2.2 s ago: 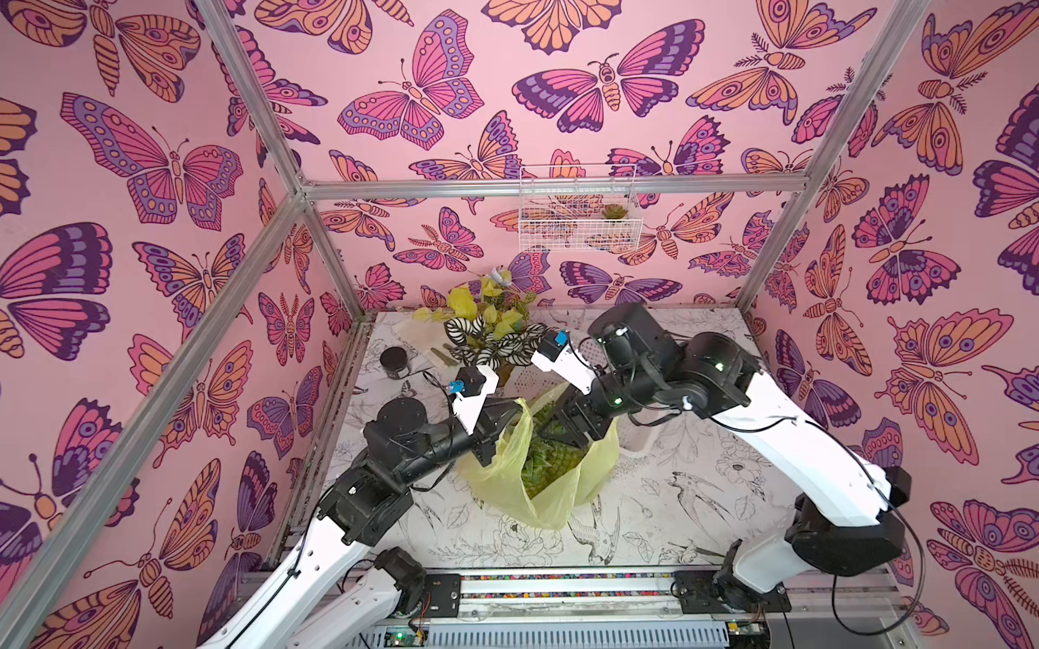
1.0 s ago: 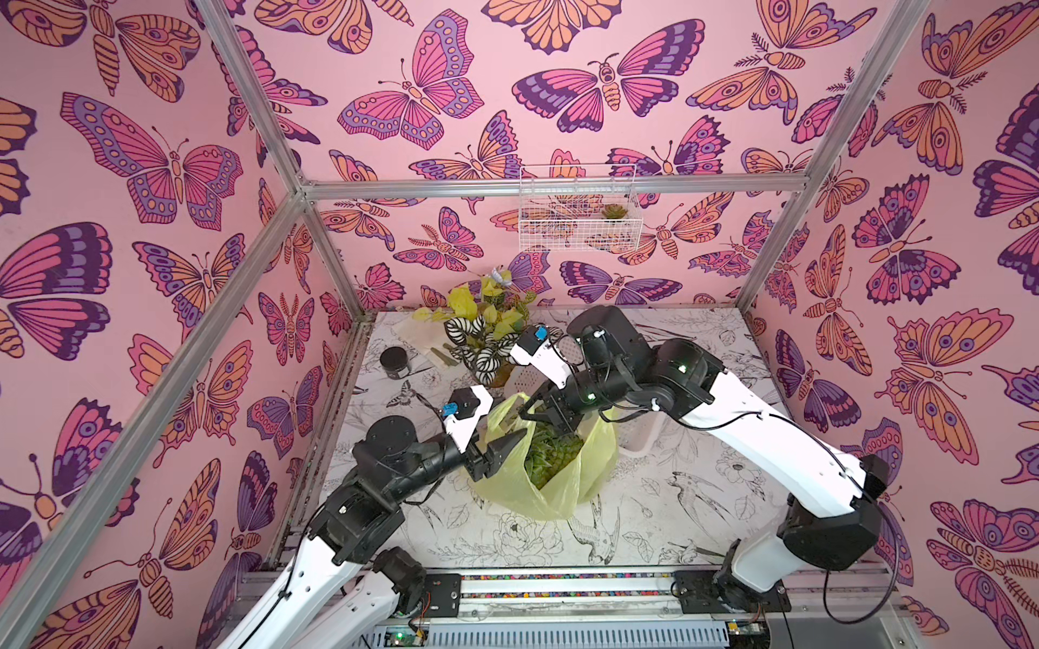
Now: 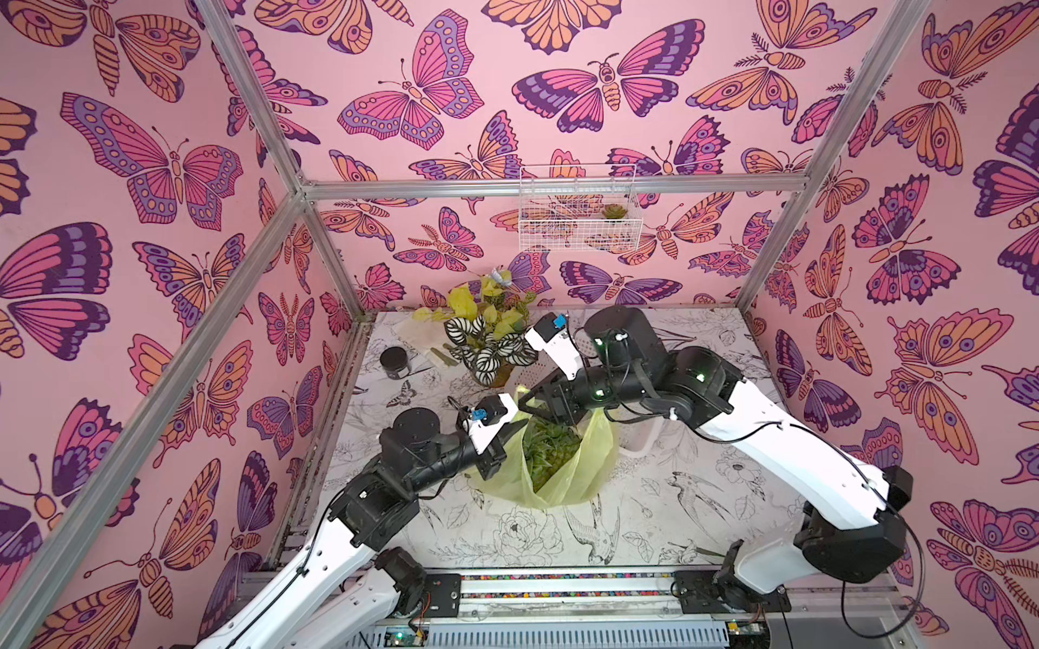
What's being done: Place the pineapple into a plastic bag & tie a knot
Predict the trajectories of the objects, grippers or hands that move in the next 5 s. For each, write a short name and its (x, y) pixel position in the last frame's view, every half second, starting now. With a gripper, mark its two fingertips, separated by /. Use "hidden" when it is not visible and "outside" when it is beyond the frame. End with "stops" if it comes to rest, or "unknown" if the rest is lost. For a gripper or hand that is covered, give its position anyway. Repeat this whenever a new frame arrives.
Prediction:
robot's left gripper: (526, 419)/(526, 419) (528, 418)/(528, 418) (526, 416)/(526, 416) (535, 393)/(535, 393) (557, 402)/(560, 407) (558, 409)/(564, 423) (561, 405)/(566, 419) (564, 412)/(564, 412) stops
robot's right gripper: (518, 405)/(530, 394) (605, 386)/(643, 350) (594, 394)/(606, 382) (588, 397)/(588, 397) (554, 404)/(554, 404) (553, 395)/(554, 394) (542, 399)/(542, 399) (557, 391)/(563, 375) (567, 367)/(576, 364) (548, 380)/(552, 378) (544, 387)/(544, 387)

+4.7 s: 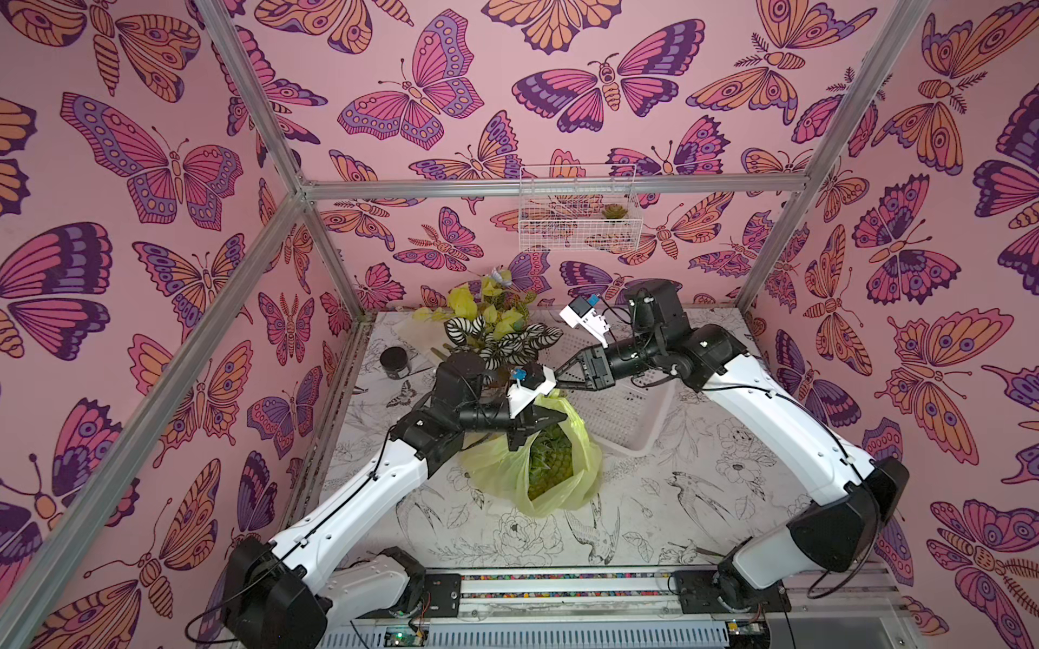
robot's left gripper: (567, 417)/(567, 417) (560, 408)/(565, 424) (535, 385)/(550, 417) (584, 392)/(595, 447) (591, 389)/(602, 432) (571, 409)/(571, 409) (533, 385)/(533, 385) (533, 389)/(533, 389) (525, 397)/(535, 406) (531, 411)/(543, 430) (543, 425)/(543, 425)
robot's right gripper: (547, 382)/(550, 381) (544, 386)/(544, 386) (548, 384)/(548, 384) (548, 385)/(549, 385) (551, 386)/(551, 386) (563, 384)/(563, 384) (575, 399)/(576, 399) (540, 456)/(540, 455) (539, 444)/(539, 444) stops

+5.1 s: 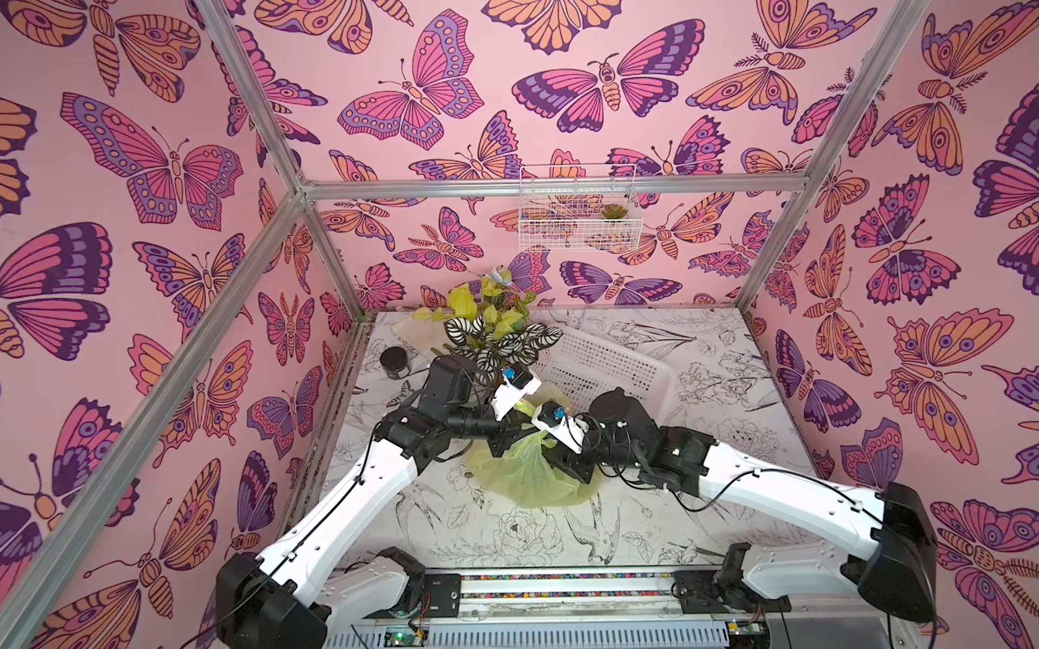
yellow-green plastic bag: (534, 451) (537, 451) (539, 452) (539, 453) (538, 454) (537, 454) (537, 454) (534, 459) (534, 477) stops
pineapple: (549, 459) (550, 458) (550, 458) (550, 458) (549, 458) (549, 458) (547, 458) (540, 464) (528, 479) (526, 487) (526, 488)
robot's left gripper: (543, 426)/(544, 426) (540, 428)/(540, 428) (542, 427)/(542, 427) (543, 431)/(543, 431) (543, 432)/(543, 432) (530, 428)/(540, 451) (475, 395)/(498, 407) (508, 467)/(523, 476) (500, 469)/(511, 478) (537, 408)/(540, 411) (540, 436)/(540, 436)
robot's right gripper: (538, 455)/(545, 436) (571, 417)/(589, 407) (554, 404)/(580, 435) (536, 419)/(552, 448) (544, 424)/(551, 438) (544, 430)/(544, 430) (545, 429)/(545, 429) (541, 421)/(541, 421) (533, 423)/(533, 424) (536, 430)/(537, 430) (544, 434)/(544, 434)

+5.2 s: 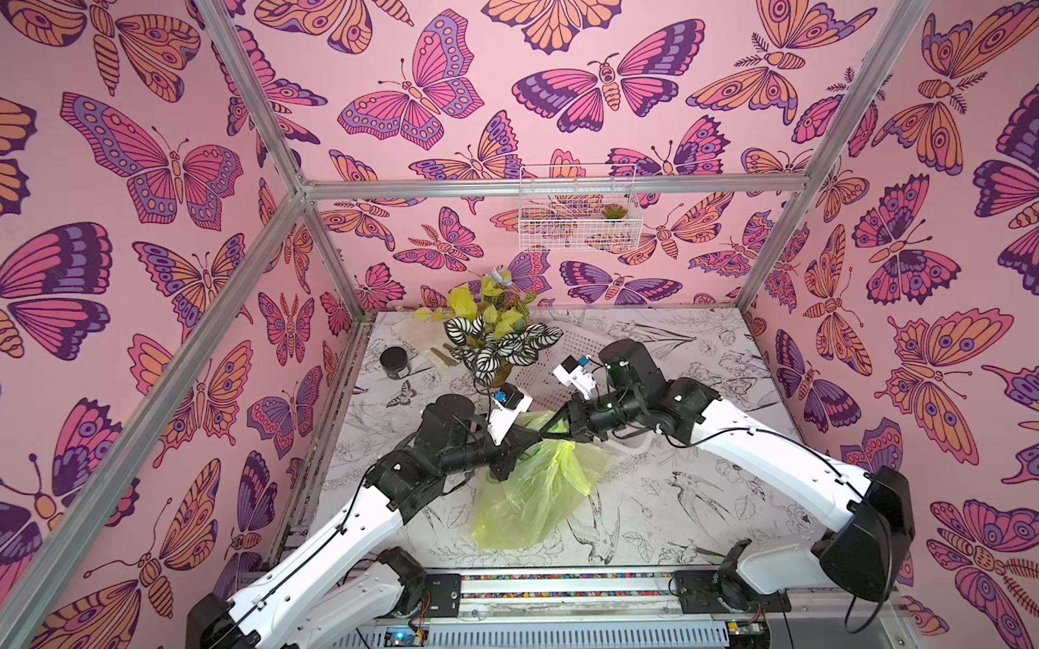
robot's left gripper: (538, 436)/(538, 437) (534, 435)/(543, 450) (533, 429)/(543, 446) (531, 432)/(540, 445) (534, 437)/(534, 437) (530, 432)/(530, 432) (527, 433)/(527, 433) (515, 426)/(515, 426) (471, 416)/(471, 416) (474, 432)/(474, 432) (441, 397)/(475, 410)
robot's right gripper: (541, 434)/(541, 434) (528, 433)/(528, 433) (528, 433)/(528, 433) (529, 433)/(529, 433) (529, 431)/(532, 433) (573, 429)/(593, 431) (569, 456)/(585, 456) (578, 453)/(578, 453) (609, 450)/(609, 450) (618, 463)/(618, 463) (600, 466)/(601, 466)

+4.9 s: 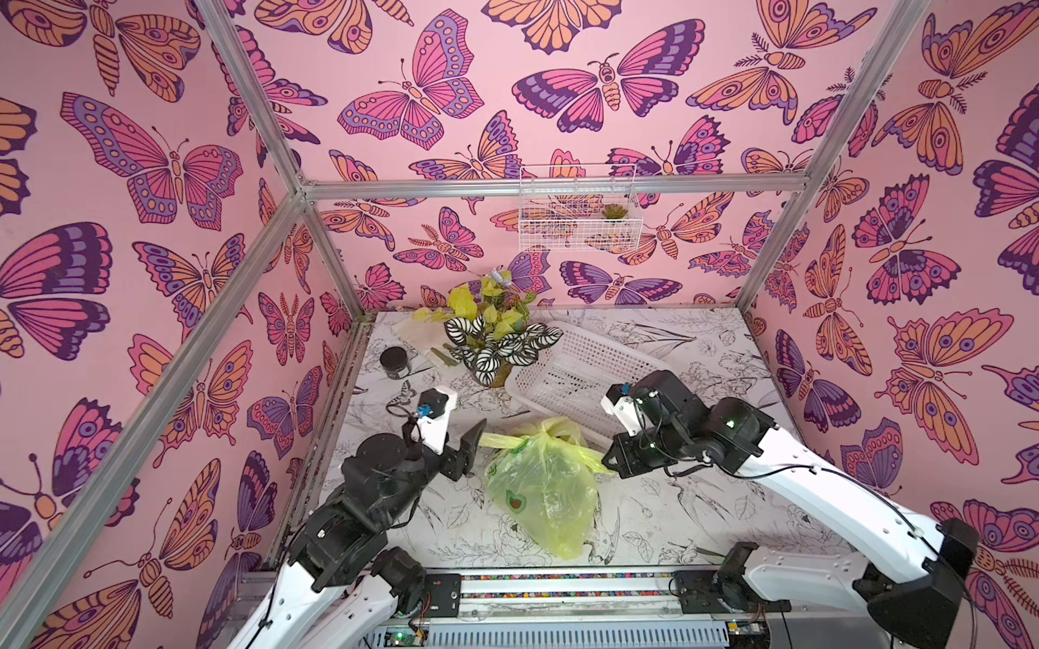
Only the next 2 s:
yellow-green plastic bag: (544, 487) (519, 496) (507, 505) stops
pineapple: (544, 493) (523, 503) (511, 506) stops
robot's left gripper: (454, 404)/(485, 420) (406, 407)/(439, 399) (383, 423)/(414, 412) (403, 408)/(432, 404) (414, 401)/(451, 401)
robot's right gripper: (603, 464)/(603, 464) (583, 469)/(615, 461) (704, 412)/(751, 427) (675, 404)/(712, 408) (675, 392)/(713, 395)

